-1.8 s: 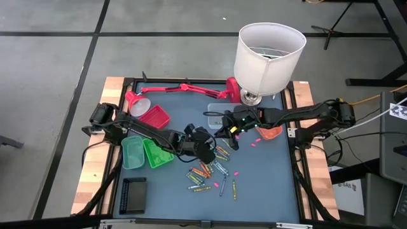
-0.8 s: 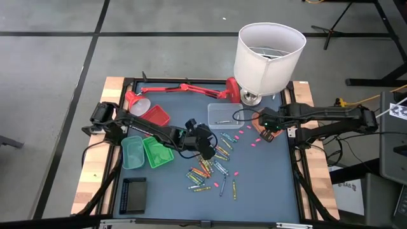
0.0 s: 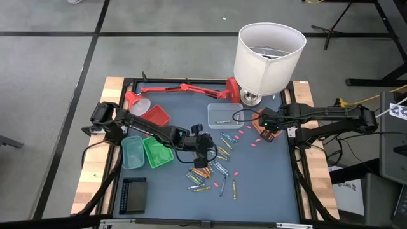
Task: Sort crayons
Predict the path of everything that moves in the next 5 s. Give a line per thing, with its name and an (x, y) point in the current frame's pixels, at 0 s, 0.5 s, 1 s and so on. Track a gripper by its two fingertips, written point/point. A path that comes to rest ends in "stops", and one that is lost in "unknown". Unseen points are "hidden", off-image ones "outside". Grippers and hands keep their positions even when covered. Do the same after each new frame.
red-orange crayon: (199, 172) (199, 172) (199, 172) (199, 172) (198, 171) (196, 165) (193, 158) (190, 152) hidden hidden hidden
robot's left gripper: (210, 145)/(211, 150) (199, 156)/(199, 161) (195, 163)/(194, 168) (193, 164)/(192, 169) (194, 166)/(192, 170) (194, 167)/(194, 169) (194, 166)/(194, 166) (186, 148)/(186, 149) (157, 122)/(157, 122) (146, 122)/(146, 122) (147, 121)/(149, 125)
robot's right gripper: (268, 126)/(270, 123) (265, 126)/(268, 123) (260, 125)/(263, 122) (259, 125)/(261, 121) (258, 125)/(261, 122) (258, 125)/(260, 121) (257, 126)/(260, 122) (253, 126)/(256, 123) stops

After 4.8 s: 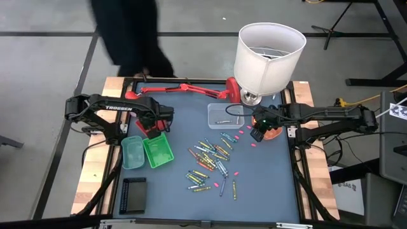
red-orange crayon: (205, 166) (205, 166) (205, 166) (205, 166) (205, 166) (205, 166) (205, 166) (205, 165) (206, 164) (202, 152) (191, 133)
robot's left gripper: (146, 122)/(147, 125) (156, 118)/(158, 121) (193, 131)/(194, 135) (197, 148)/(197, 152) (202, 157)/(202, 160) (201, 161)/(201, 165) (200, 162)/(200, 165) (200, 163)/(200, 165) (200, 163)/(200, 164) (199, 152)/(199, 152) (184, 134)/(184, 134)

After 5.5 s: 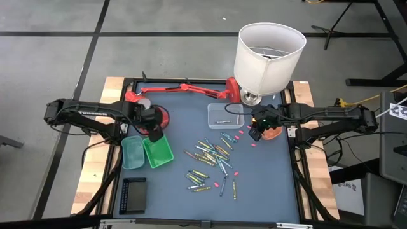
blue crayon: (223, 187) (223, 187) (223, 187) (223, 187) (223, 187) (223, 187) (223, 187) (221, 187) (220, 186) (220, 185) (216, 180)
robot's left gripper: (155, 125)/(155, 126) (147, 125)/(147, 125) (147, 122)/(149, 124) (155, 120)/(158, 123) (162, 121)/(165, 124) (165, 124)/(168, 128) (168, 127)/(170, 131) (169, 128)/(172, 132) (175, 131)/(177, 134) (178, 142)/(179, 146) (179, 148)/(180, 152)
robot's right gripper: (250, 126)/(253, 123) (243, 129)/(245, 126) (233, 137)/(235, 133) (227, 157)/(226, 153) (231, 180)/(228, 175) (226, 186)/(223, 182) (225, 184)/(222, 179) (226, 184)/(223, 180) (225, 183)/(224, 181) (225, 182)/(224, 181) (221, 180)/(221, 180)

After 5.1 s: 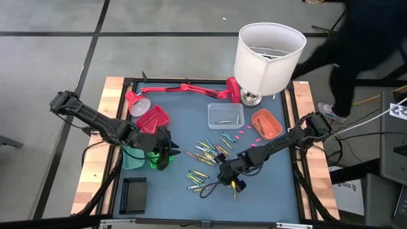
blue crayon: (215, 178) (203, 162) (196, 156) (195, 156) (195, 156) (195, 156) (195, 156) (194, 156) (193, 156) (189, 155) (182, 154)
robot's left gripper: (181, 149)/(181, 153) (192, 158)/(192, 163) (194, 156)/(195, 161) (194, 156)/(194, 160) (194, 156)/(194, 156) (195, 157)/(195, 159) (195, 154)/(195, 161) (193, 156)/(193, 161) (192, 159)/(192, 160) (190, 159)/(190, 160) (168, 156)/(168, 157)
robot's right gripper: (221, 178)/(220, 178) (208, 156)/(208, 155) (200, 152)/(199, 151) (198, 152)/(197, 152) (197, 152)/(197, 152) (198, 152)/(198, 152) (199, 156)/(199, 155) (196, 157)/(196, 156) (196, 157)/(195, 156) (196, 157)/(195, 153) (207, 155)/(206, 151)

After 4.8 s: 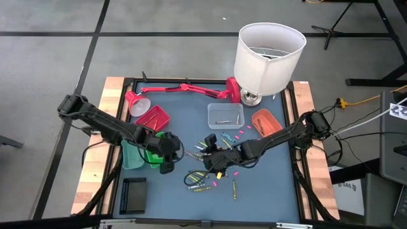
blue crayon: (182, 154) hidden hidden hidden hidden hidden hidden hidden hidden (131, 155) (131, 155)
robot's left gripper: (178, 158)/(178, 159) (156, 152)/(156, 153) (145, 149)/(146, 150) (147, 149)/(147, 149) (131, 152)/(132, 153) (129, 154)/(130, 155) (130, 153)/(133, 157) (143, 161)/(145, 164) (177, 159)/(177, 162) (197, 170)/(197, 173) (197, 173)/(197, 176)
robot's right gripper: (202, 156)/(201, 151) (212, 154)/(211, 150) (224, 151)/(224, 146) (224, 151)/(223, 146) (227, 150)/(226, 145) (227, 152)/(227, 147) (234, 149)/(233, 145) (239, 150)/(238, 145) (246, 149)/(246, 144) (241, 153)/(241, 148) (240, 153)/(240, 149)

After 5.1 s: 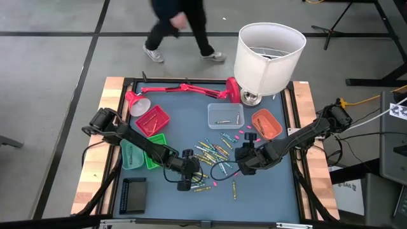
yellow-green crayon: (200, 174) (200, 174) (200, 174) (199, 171) (199, 167) (198, 165) (197, 163) hidden hidden hidden hidden
robot's left gripper: (197, 173)/(196, 176) (196, 173)/(196, 176) (196, 174)/(196, 177) (198, 168)/(198, 171) (200, 163)/(201, 166) (197, 162)/(197, 165) (197, 163)/(197, 163) (193, 159)/(193, 159) (163, 152)/(163, 152) (152, 148)/(152, 148) (152, 147)/(153, 149)

